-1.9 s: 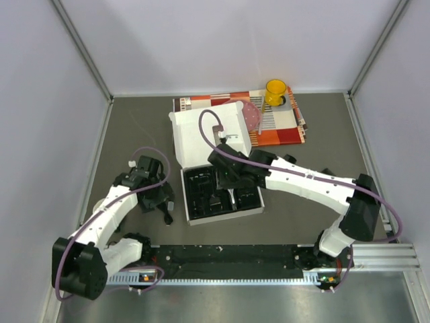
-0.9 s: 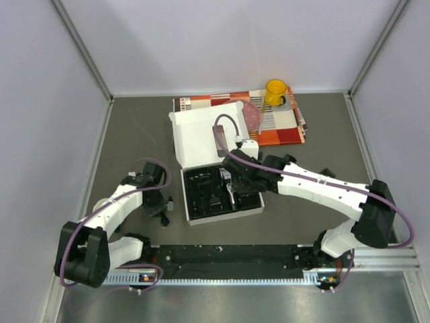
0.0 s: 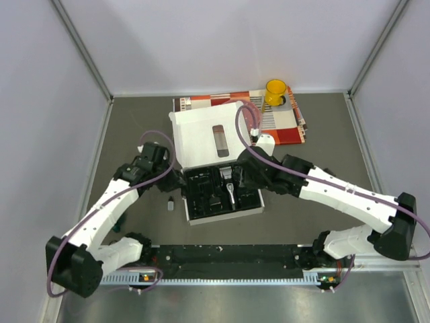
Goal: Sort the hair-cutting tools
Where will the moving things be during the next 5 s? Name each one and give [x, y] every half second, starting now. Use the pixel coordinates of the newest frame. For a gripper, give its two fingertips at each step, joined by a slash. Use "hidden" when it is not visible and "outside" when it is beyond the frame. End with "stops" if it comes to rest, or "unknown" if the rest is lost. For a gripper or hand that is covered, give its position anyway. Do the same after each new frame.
black bundled cable: [183, 190] [203, 192] [204, 192] [203, 190] stops
robot's left gripper: [182, 185]/[184, 183] [203, 185]/[205, 184] [203, 178]/[204, 176] [202, 183]/[204, 181] [202, 181]/[210, 172] [187, 171]/[201, 160] [158, 190]/[174, 182] [168, 208]/[180, 203] [168, 206]/[177, 203] [169, 203]/[173, 202] [175, 195]/[178, 194]
robot's right gripper: [242, 178]/[250, 178] [250, 177]/[258, 178] [252, 179]/[261, 180] [255, 181]/[264, 181] [255, 181]/[264, 181] [250, 176]/[260, 176] [234, 181]/[243, 180] [234, 180]/[243, 180] [235, 179]/[244, 179] stops

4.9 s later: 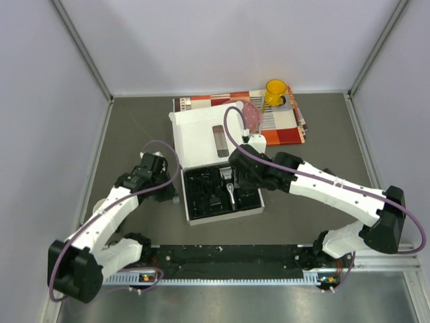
small clear oil bottle: [175, 198] [189, 203] [194, 210] stops
robot's left gripper: [174, 196]/[177, 195] [188, 201]/[191, 200] [193, 209]/[196, 207] [190, 206]/[195, 204] [190, 204]/[195, 203] [193, 203]/[194, 203] [194, 204]/[195, 204] [190, 188]/[195, 187] [174, 175]/[194, 175] [177, 167]/[197, 166] [178, 165]/[198, 164]
robot's right gripper: [237, 180]/[247, 180] [241, 179]/[251, 179] [247, 184]/[257, 184] [248, 184]/[258, 184] [248, 184]/[258, 184] [248, 183]/[258, 184] [248, 183]/[258, 183] [252, 180]/[263, 180] [286, 165]/[304, 168] [313, 167]/[335, 176] [320, 166]/[337, 180]

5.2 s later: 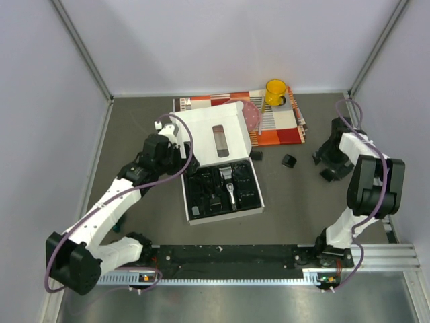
black comb guard: [328, 174] [328, 174] [328, 174] [327, 174] [321, 172] [293, 165] [259, 182] [254, 191] [252, 195] stops
robot's left gripper: [178, 164]/[198, 163] [177, 163]/[196, 161] [176, 161]/[195, 159] [176, 163]/[195, 161] [176, 163]/[195, 162] [183, 167]/[200, 166] [180, 168]/[198, 167] [182, 170]/[199, 169] [182, 172]/[199, 171] stops
robot's right gripper: [319, 165]/[335, 180] [320, 165]/[335, 178] [321, 165]/[335, 178] [322, 168]/[334, 178] [322, 170]/[330, 178] [294, 160]/[300, 170] [258, 176]/[263, 186] [250, 182]/[255, 193] [247, 189]/[251, 199] [247, 194]/[251, 205] [248, 193]/[252, 205]

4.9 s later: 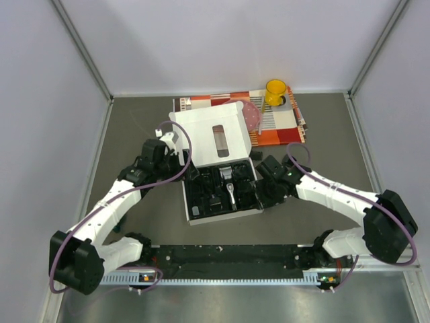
robot's right gripper: [248, 194]/[252, 205] [248, 188]/[254, 205] [250, 178]/[260, 190] [245, 199]/[247, 199] [244, 198]/[246, 198] [245, 201]/[247, 201] [243, 187]/[251, 188] [276, 166]/[294, 171] [279, 158]/[297, 165] [283, 156]/[302, 163] [282, 155]/[298, 162]

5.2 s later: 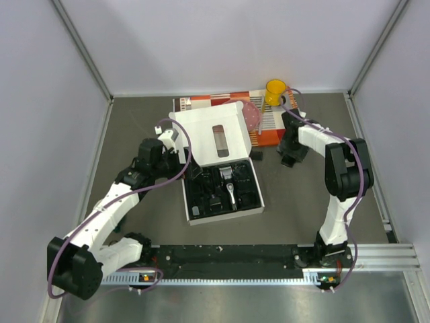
black comb guard: [289, 161] [288, 163] [288, 167] [289, 167] [289, 167] [289, 167] [288, 169] [283, 178] [278, 191] stops
robot's left gripper: [182, 169]/[201, 169] [182, 169]/[201, 169] [182, 170]/[201, 170] [182, 170]/[201, 169] [182, 170]/[201, 169] [182, 170]/[201, 169] [183, 170]/[202, 170] [194, 171]/[210, 172] [228, 177]/[241, 181] [264, 176]/[275, 175] [273, 186]/[288, 180]
robot's right gripper: [284, 156]/[296, 161] [287, 158]/[296, 162] [287, 162]/[296, 165] [282, 168]/[298, 172] [285, 167]/[294, 169] [286, 166]/[293, 168] [286, 167]/[292, 168] [278, 177]/[284, 178] [273, 186]/[289, 188] [287, 180]/[297, 184] [289, 190]/[297, 194]

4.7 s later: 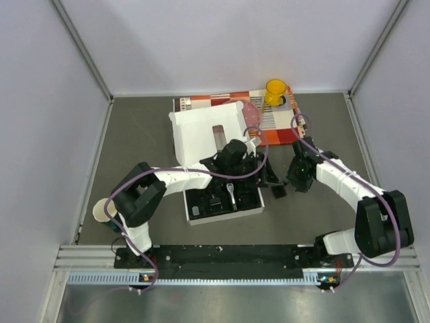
small clear oil bottle: [195, 209] [194, 208] [192, 207] [187, 206] stops
black comb guard: [247, 199] [246, 200] [244, 200] [240, 201] stops
black comb guard: [278, 191] [278, 191] [278, 191] [279, 191] [280, 191] [281, 191] [282, 188] [279, 185] [266, 179] [242, 177] [226, 179]
robot's left gripper: [268, 185]/[281, 182] [268, 187]/[284, 180] [264, 188]/[279, 182] [268, 194]/[278, 190] [272, 194]/[281, 190] [275, 192]/[277, 191] [279, 188]/[279, 188] [279, 184]/[279, 184] [266, 178]/[266, 178] [235, 180]/[235, 180] [234, 184]/[234, 184]
robot's right gripper: [287, 185]/[296, 189] [290, 189]/[298, 194] [289, 189]/[297, 193] [290, 186]/[294, 188] [287, 186]/[290, 188] [286, 187]/[289, 188] [288, 185]/[290, 187] [289, 171]/[302, 179] [293, 165]/[305, 173] [291, 172]/[303, 179] [291, 179]/[303, 186]

